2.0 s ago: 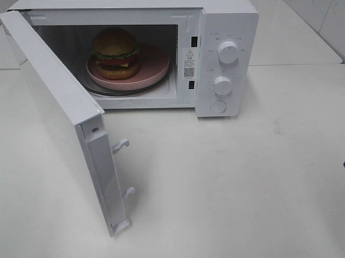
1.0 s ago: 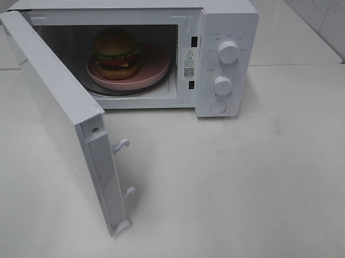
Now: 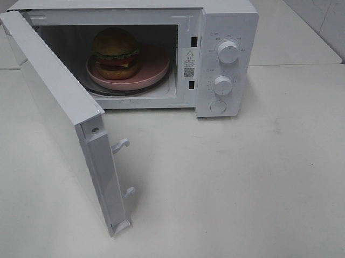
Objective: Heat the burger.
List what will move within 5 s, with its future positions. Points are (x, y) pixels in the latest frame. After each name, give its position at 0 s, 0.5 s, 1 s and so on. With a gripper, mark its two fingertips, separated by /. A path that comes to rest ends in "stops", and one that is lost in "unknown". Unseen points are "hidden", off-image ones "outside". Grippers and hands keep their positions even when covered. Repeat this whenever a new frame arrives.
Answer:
white microwave door: (69, 116) (69, 116) (69, 116) (69, 116) (69, 116) (69, 116) (69, 116) (69, 116) (69, 116) (90, 101) (103, 84)
left gripper: outside outside outside outside outside outside outside outside (29, 98)/(26, 92) (64, 87)/(61, 82) (99, 73)/(96, 69)

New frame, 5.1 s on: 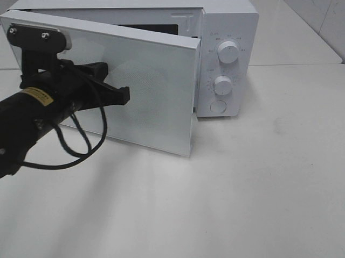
white microwave door: (106, 80) (109, 69) (109, 65) stops
left gripper: (106, 70)/(103, 66) (133, 56)/(129, 53) (152, 56)/(148, 54) (168, 60)/(164, 57) (196, 75)/(193, 71) (198, 91)/(196, 85) (160, 98)/(159, 92) (89, 119)/(89, 113) (26, 157)/(28, 150) outside outside

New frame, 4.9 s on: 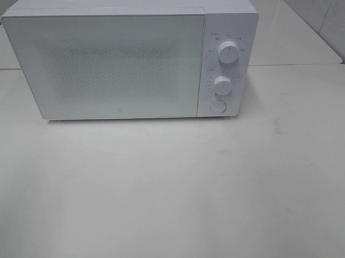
right gripper: outside outside outside outside outside outside outside (333, 77)/(336, 69) (299, 78)/(303, 72) (272, 82)/(276, 76) (255, 84)/(260, 80)

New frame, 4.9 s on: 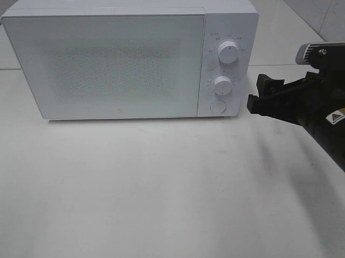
right gripper: (258, 83)/(263, 78) (242, 91)/(247, 88) (224, 95)/(234, 95) (212, 87)/(233, 87) (205, 83)/(234, 83) (207, 84)/(235, 84) (209, 84)/(235, 84) (212, 84)/(233, 84) (214, 84)/(231, 84) (215, 81)/(230, 88) (219, 78)/(227, 91)

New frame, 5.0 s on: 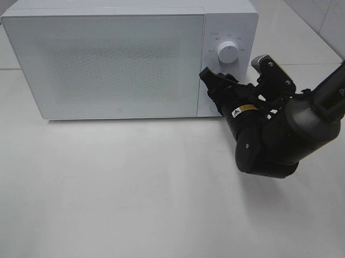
right gripper: (219, 78)/(227, 91) (222, 77)/(223, 92) (224, 77)/(220, 93) (225, 78)/(219, 94) (225, 78)/(218, 94) (225, 78)/(218, 94) (226, 76)/(217, 98) (228, 90)/(224, 123) (238, 89)/(237, 125) (235, 110)/(226, 137) (232, 131)/(216, 150)

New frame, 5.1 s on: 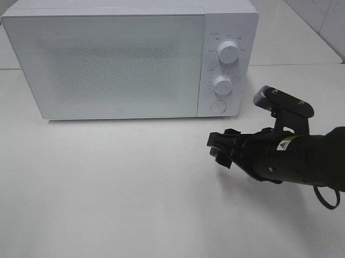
right gripper: (229, 133)/(213, 152) (196, 145)/(187, 169) (189, 189)/(193, 196) (241, 225)/(247, 231) (265, 144)/(273, 155) (340, 129)/(344, 143) outside outside outside outside outside

